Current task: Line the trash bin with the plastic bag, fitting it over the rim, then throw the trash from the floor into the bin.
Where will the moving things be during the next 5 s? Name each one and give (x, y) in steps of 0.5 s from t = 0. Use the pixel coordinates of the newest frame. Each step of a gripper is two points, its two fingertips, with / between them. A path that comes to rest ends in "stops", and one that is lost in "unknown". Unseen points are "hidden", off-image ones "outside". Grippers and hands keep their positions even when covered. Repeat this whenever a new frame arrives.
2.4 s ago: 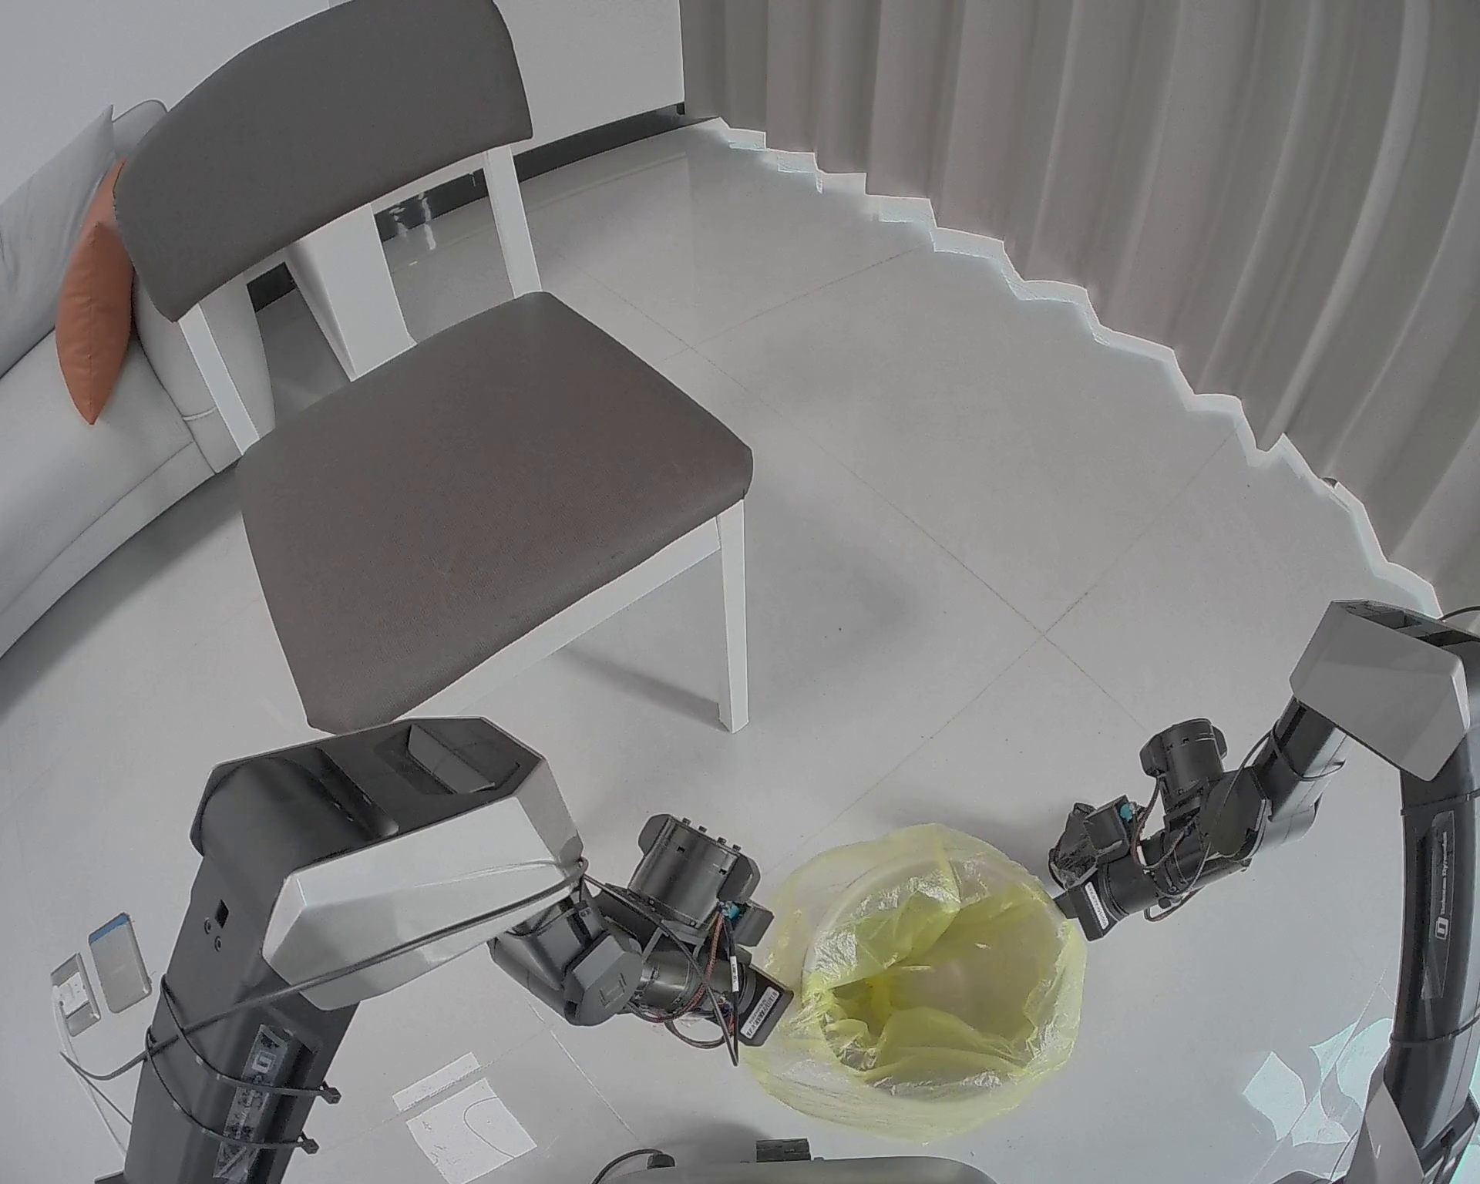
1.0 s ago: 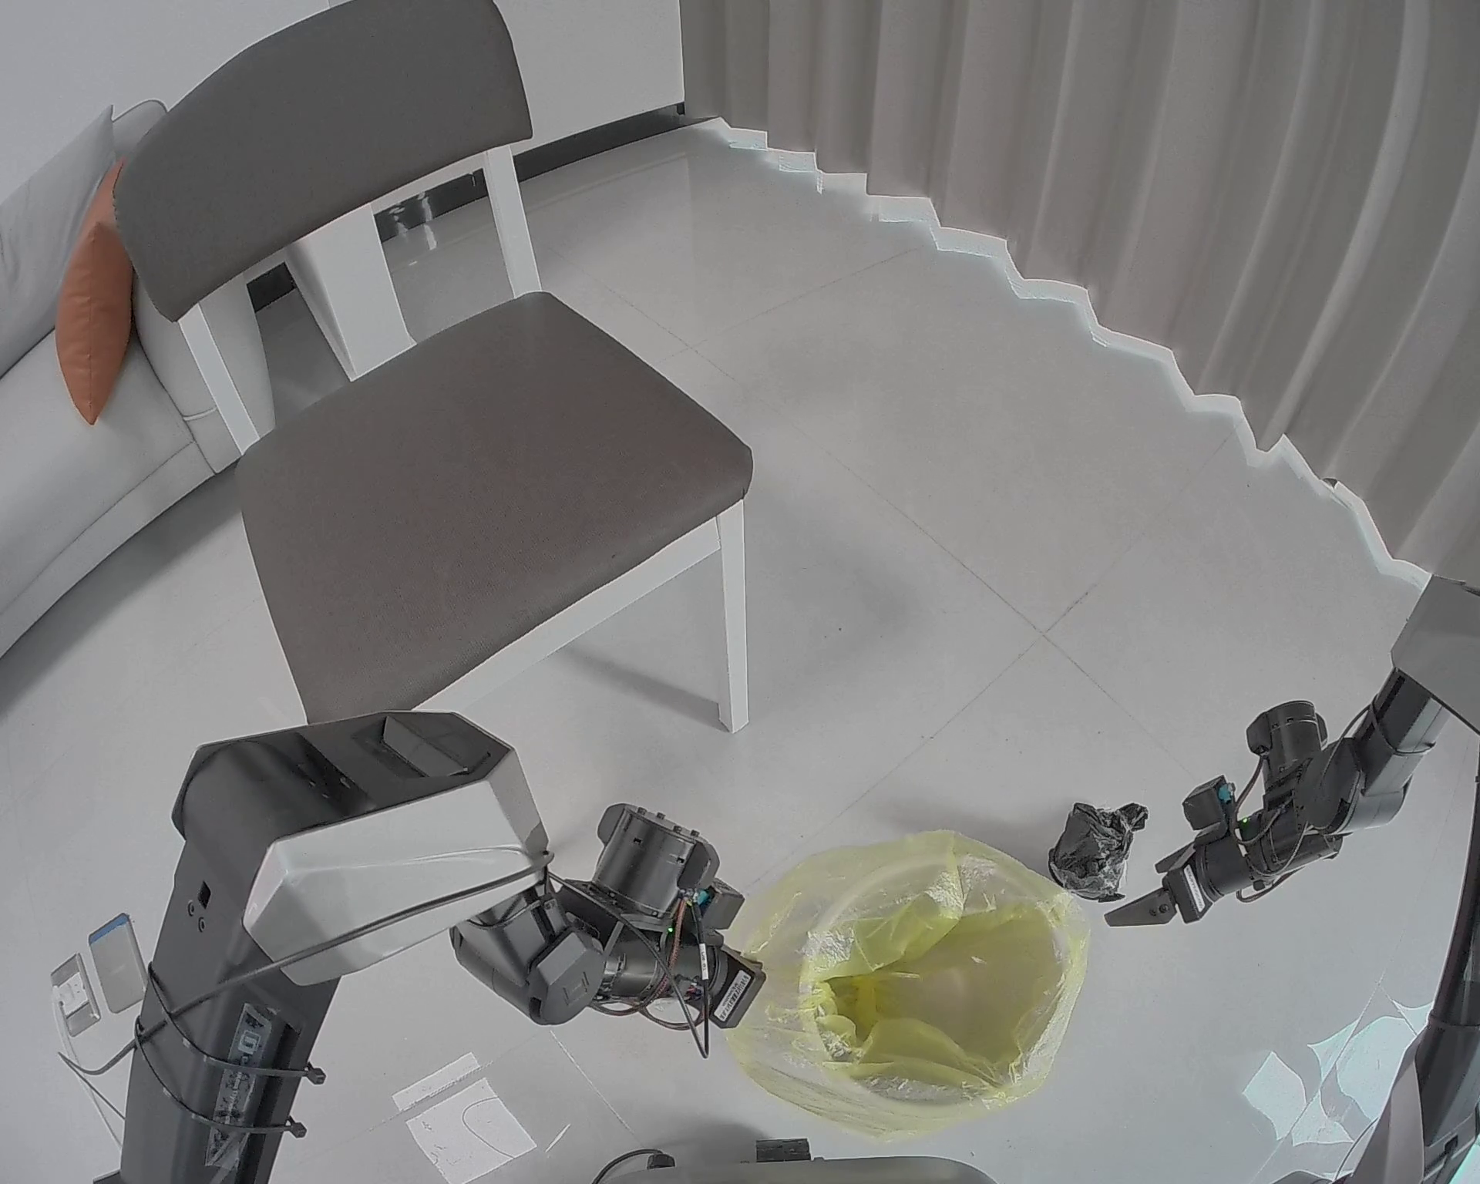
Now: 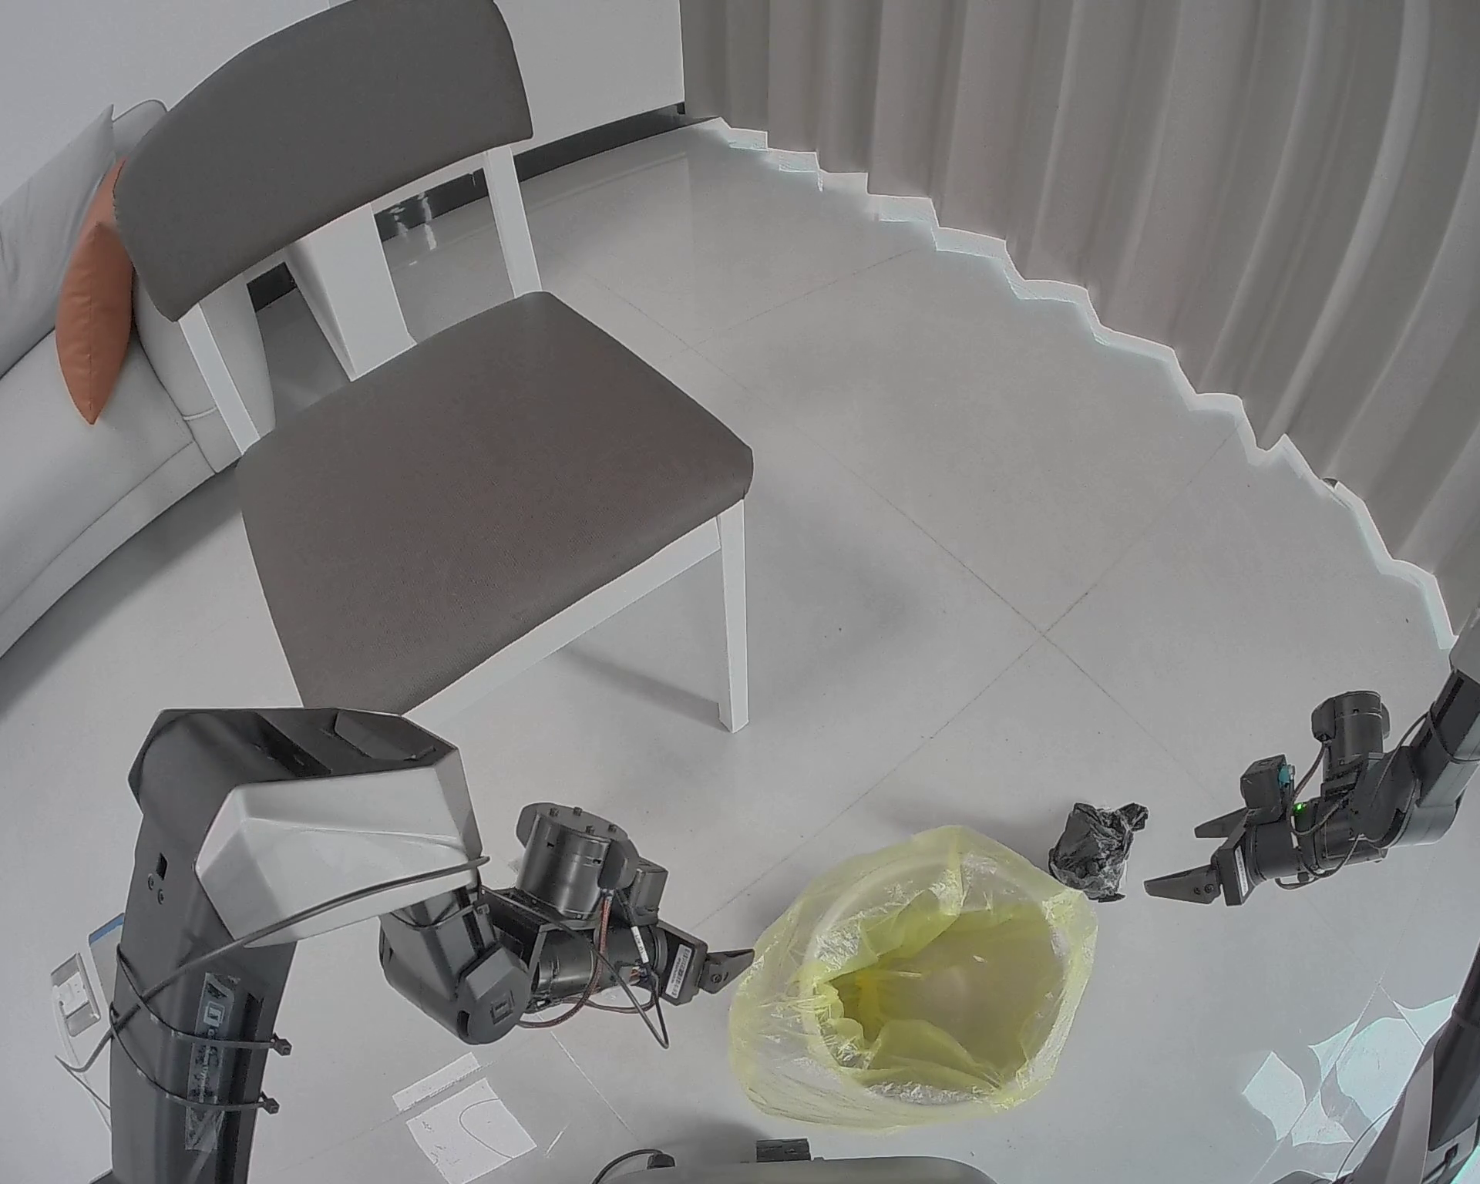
yellow plastic bag: (918, 980) (919, 981) (925, 981) (944, 973) (949, 957) stops
white round trash bin: (930, 985) (930, 985) (934, 983) (953, 972) stops
robot's left gripper: (660, 914)/(749, 961) (648, 968)/(730, 1037) (700, 971)/(773, 1044) (755, 908)/(823, 983) (741, 880)/(809, 953) (688, 848)/(763, 917) (653, 821)/(734, 883) (678, 806)/(765, 870) (679, 791)/(768, 855) (684, 791)/(773, 855) (675, 737)/(773, 792)
robot's right gripper: (1153, 883)/(1201, 835) (1152, 889)/(1200, 839) (1159, 888)/(1207, 840) (1160, 888)/(1207, 840) (1159, 889)/(1206, 841) (1160, 887)/(1208, 840) (1167, 873)/(1217, 828) (1117, 890)/(1170, 840) (1081, 917)/(1133, 866) (1090, 896)/(1140, 848) (1132, 841)/(1193, 785)

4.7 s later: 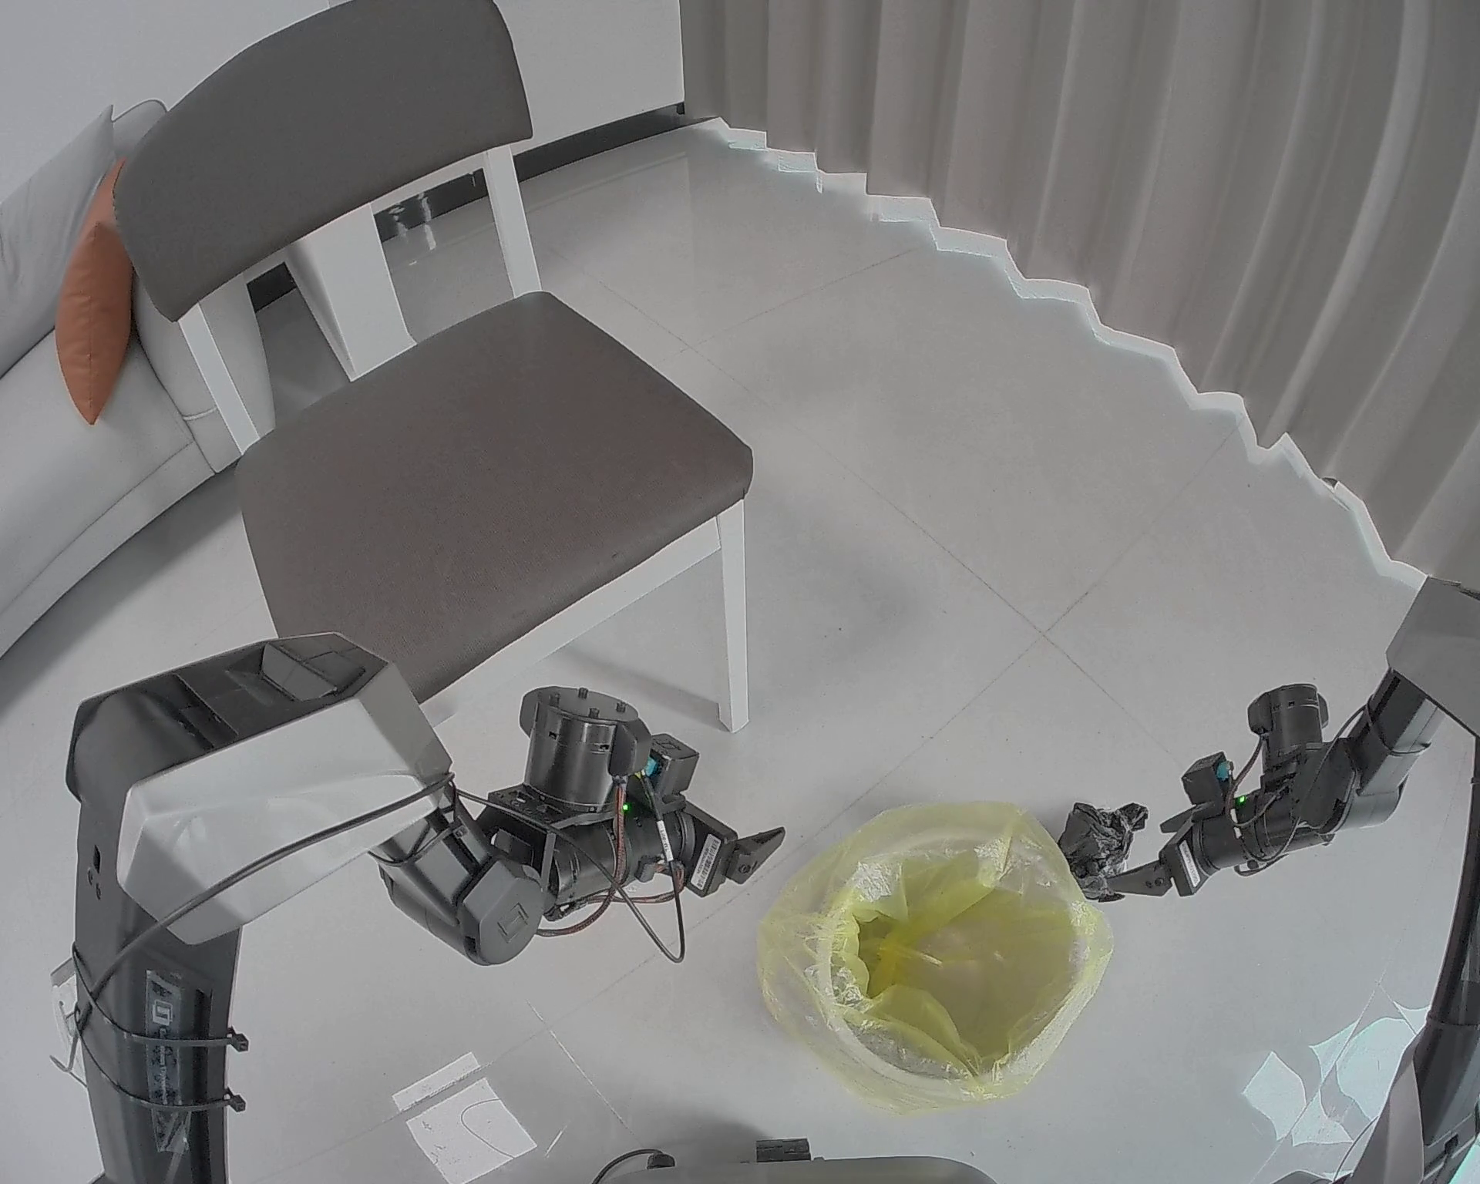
crumpled black plastic trash: (1096, 849) (1096, 849) (1096, 849) (1095, 848) (1092, 847) (1093, 848) (1096, 854) (1101, 843) (1119, 816) (1128, 820) (1096, 847)
robot's left gripper: (685, 777)/(777, 837) (635, 667)/(744, 717) (558, 577)/(679, 616) (580, 566)/(704, 602) (594, 564)/(719, 599) (593, 559)/(717, 592) (592, 556)/(717, 589) (608, 539)/(734, 575) (648, 624)/(766, 671) (665, 700)/(775, 754) (683, 754)/(788, 816)
robot's right gripper: (1116, 877)/(1169, 827) (1137, 846)/(1200, 790) (1123, 848)/(1189, 794) (1096, 820)/(1157, 774) (1083, 826)/(1142, 789) (1080, 827)/(1136, 796) (1104, 827)/(1107, 825) (1116, 816)/(1119, 814) (1165, 780)/(1168, 778) (1202, 732)/(1205, 730) (1161, 727)/(1164, 723)

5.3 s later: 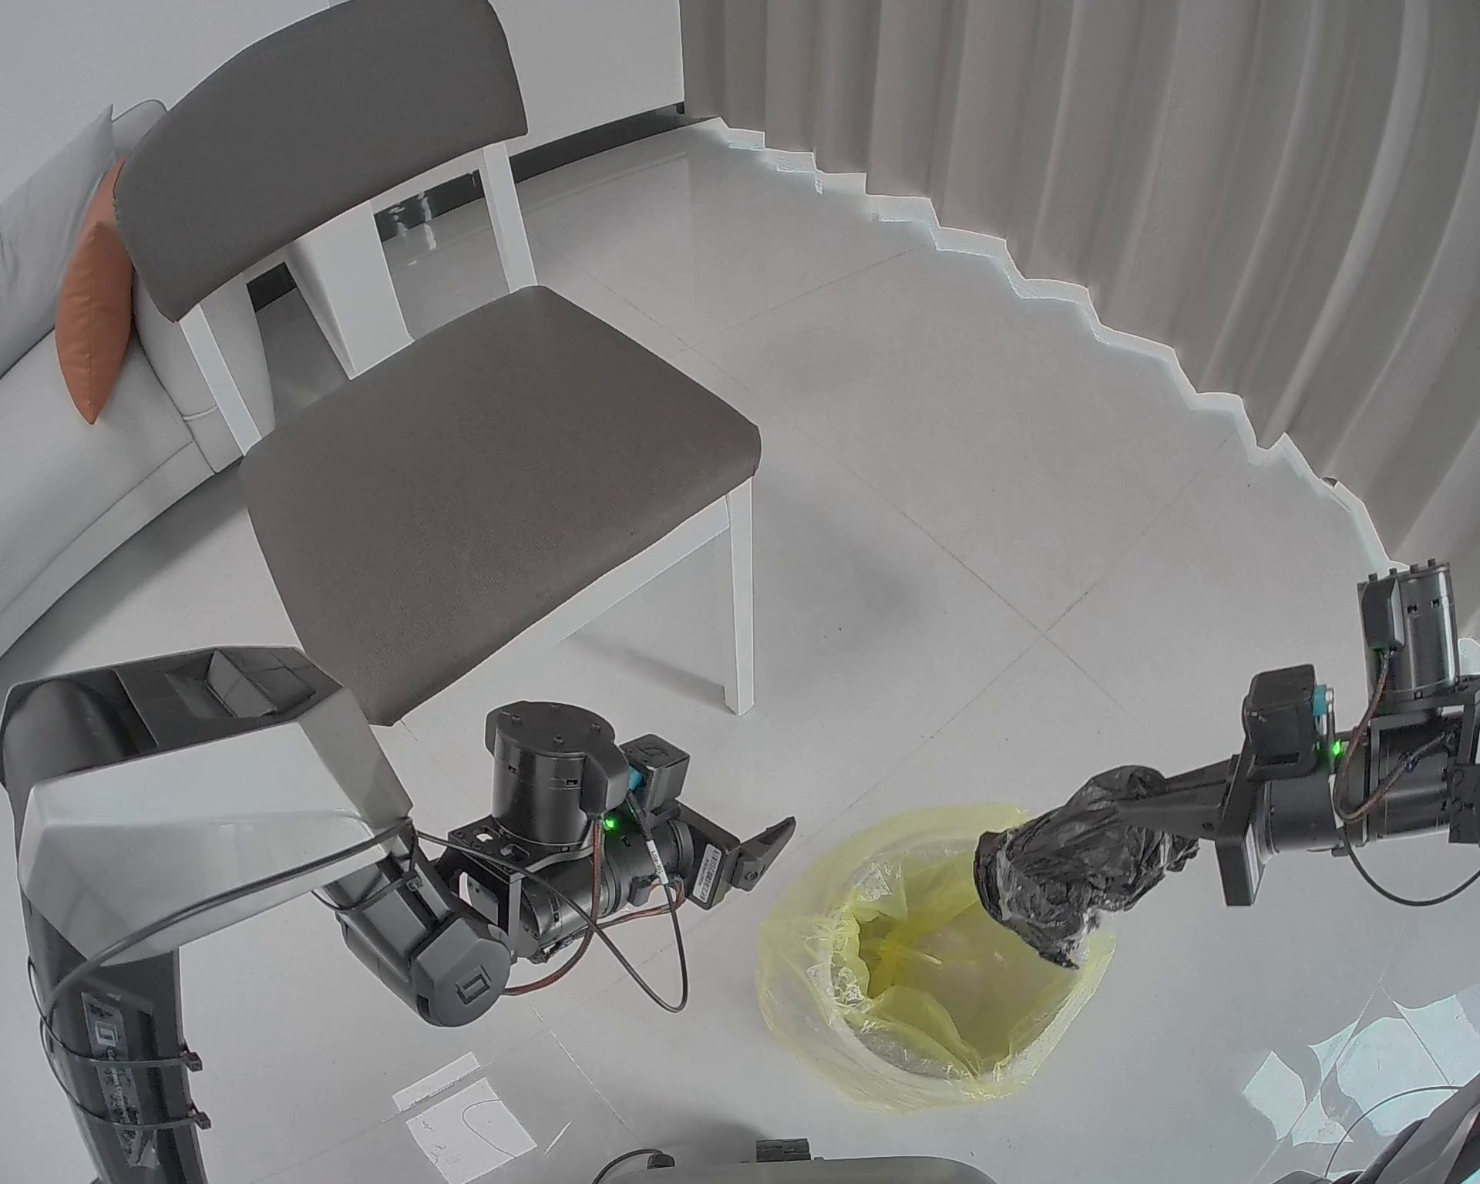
crumpled black plastic trash: (1078, 863) (1023, 962) (981, 983) (953, 997) (940, 982) (909, 991) (897, 994) (897, 994) (897, 994) (900, 983) (902, 971)
robot's left gripper: (683, 765)/(787, 830) (678, 772)/(782, 839) (660, 776)/(765, 842) (654, 786)/(756, 851) (660, 792)/(761, 855) (663, 785)/(764, 849) (669, 791)/(771, 855) (674, 854)/(770, 921) (720, 920)/(803, 987) (760, 860)/(837, 925) (728, 841)/(807, 904)
robot's right gripper: (1121, 812)/(1124, 807) (1054, 922)/(1057, 916) (1000, 953)/(1002, 948) (969, 961)/(972, 957) (952, 952)/(955, 948) (933, 994)/(968, 936) (954, 975)/(1002, 896) (1048, 924)/(1105, 839) (1121, 858)/(1184, 772) (1143, 833)/(1208, 747) (1148, 826)/(1213, 739)

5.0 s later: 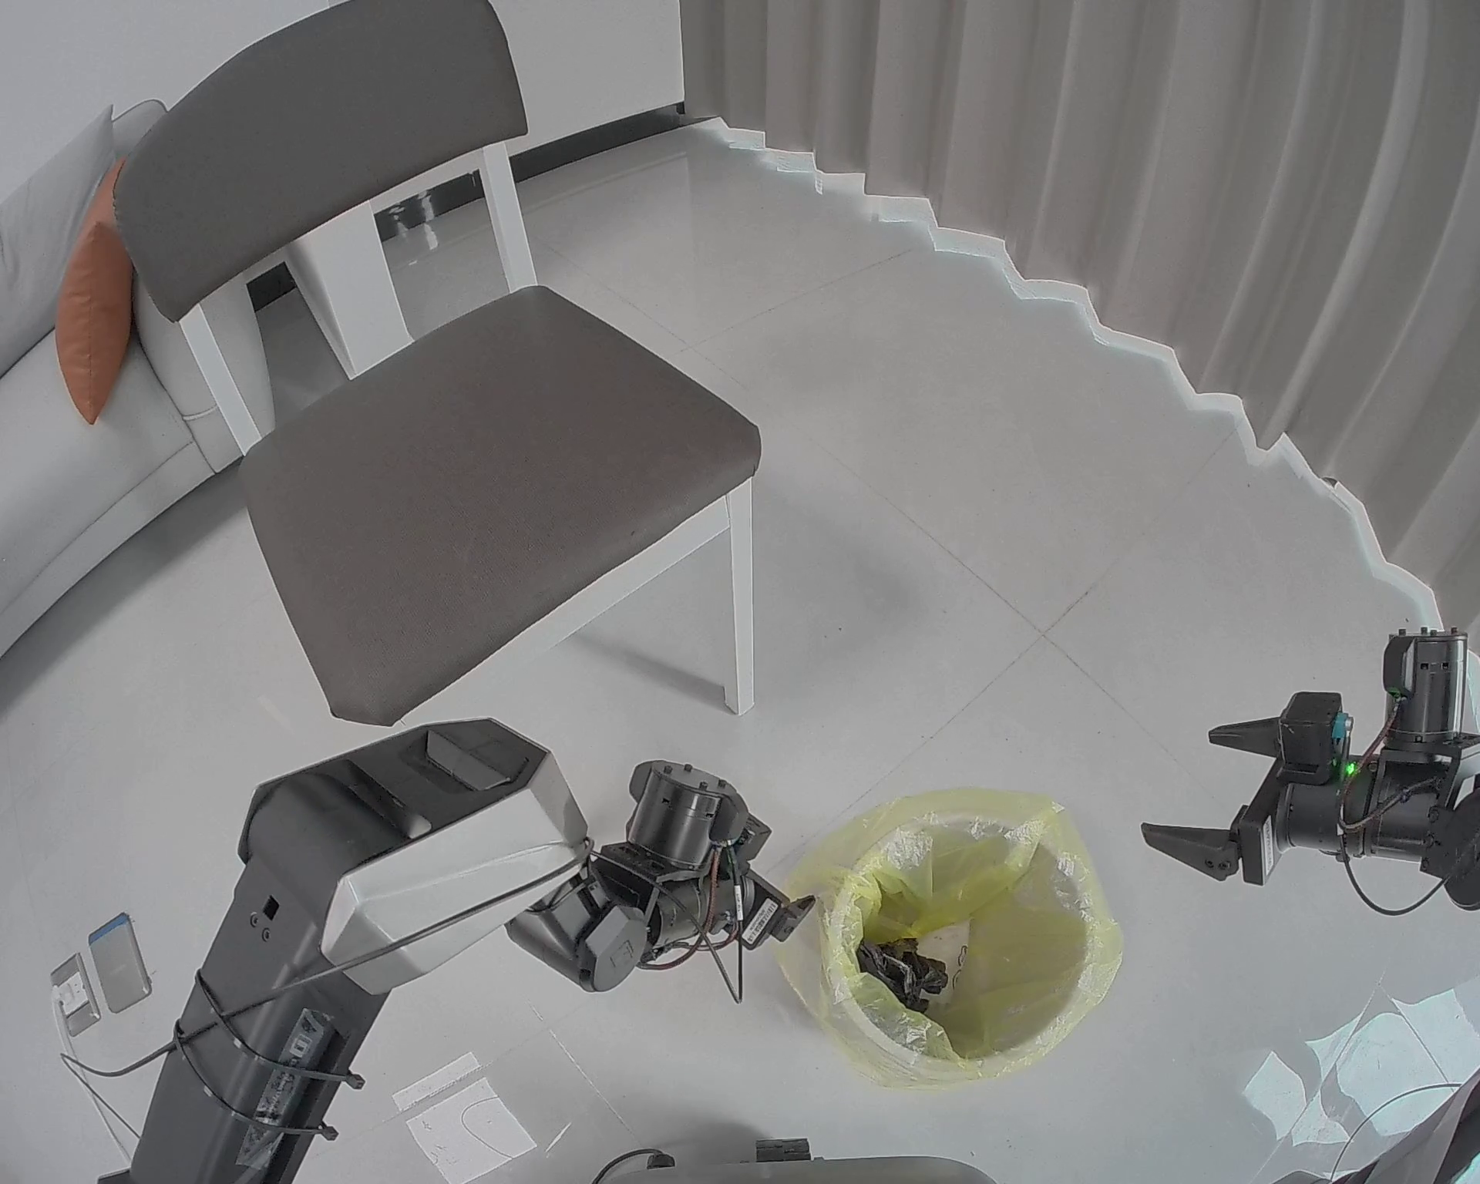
robot's left gripper: (728, 841)/(807, 904) (657, 803)/(747, 865) (602, 792)/(710, 865) (414, 728)/(541, 794) (149, 774)/(258, 826) (60, 930)/(155, 976) (90, 970)/(186, 1041) (84, 994)/(182, 1048) (27, 989)/(124, 1012) (39, 991)/(137, 1019) (84, 999)/(194, 1059)
robot's right gripper: (1148, 826)/(1213, 739) (1175, 818)/(1243, 732) (1278, 840)/(1352, 755) (1352, 1018)/(1423, 910) (1346, 1096)/(1411, 975) (1382, 1022)/(1457, 933) (1386, 1017)/(1460, 932) (1388, 1013)/(1462, 930) (1410, 976)/outside (1401, 986)/(1478, 938) (1400, 987)/(1476, 938)

